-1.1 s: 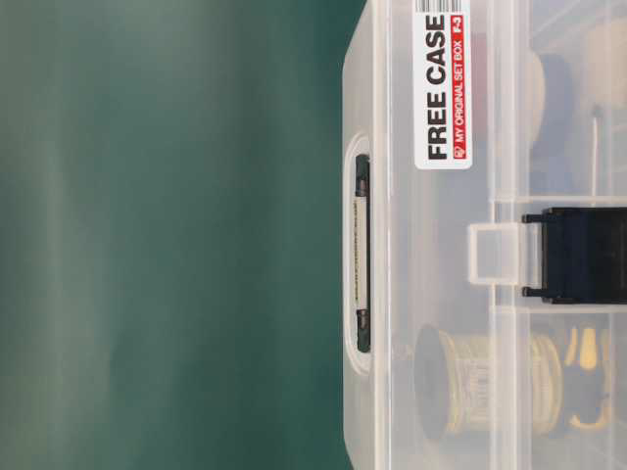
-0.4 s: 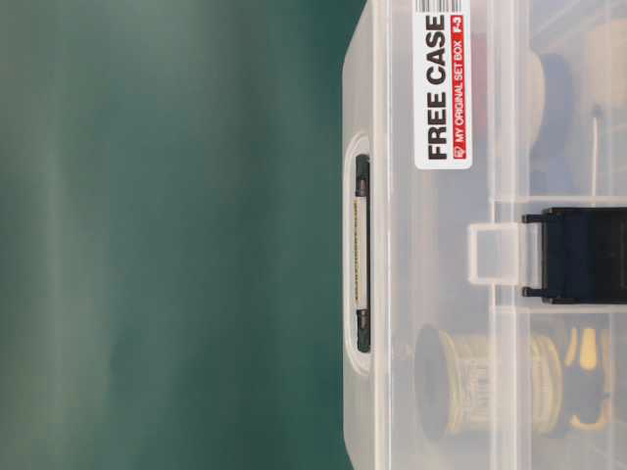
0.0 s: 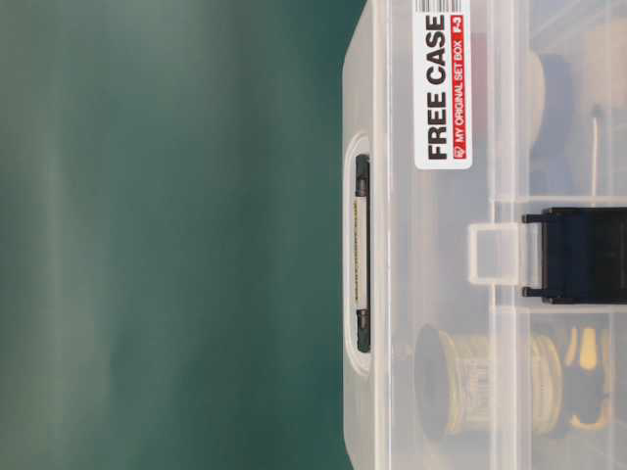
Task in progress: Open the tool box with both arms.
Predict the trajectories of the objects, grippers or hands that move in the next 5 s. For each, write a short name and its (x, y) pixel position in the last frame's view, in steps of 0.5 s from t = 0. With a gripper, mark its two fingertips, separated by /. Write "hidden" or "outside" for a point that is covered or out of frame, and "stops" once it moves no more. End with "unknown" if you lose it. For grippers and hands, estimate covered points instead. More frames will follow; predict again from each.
translucent plastic tool box lid: (419, 250) (419, 250) (420, 248) (410, 250) (367, 251) (336, 251) (318, 253) (306, 253) (301, 252) (305, 252) (310, 253)
right gripper: outside outside outside outside outside outside (249, 17)/(260, 10) (249, 21)/(261, 16) (250, 30)/(264, 27) (254, 42)/(267, 40) (261, 60)/(274, 58)
left gripper: outside outside outside outside outside outside outside outside outside (263, 464)/(277, 462) (265, 451)/(280, 450)

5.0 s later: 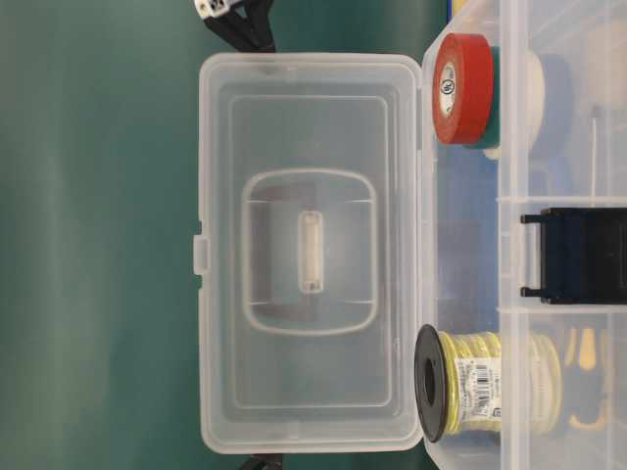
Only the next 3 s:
translucent plastic tool box lid: (310, 253) (317, 253) (325, 252) (333, 252) (341, 252) stops
right gripper: (261, 60)/(274, 58) (278, 68)/(292, 65) (283, 53)/(295, 50) (284, 32)/(294, 29) (285, 11)/(293, 8) outside outside
left gripper: (265, 451)/(280, 450) (279, 443)/(297, 443) outside outside outside outside outside

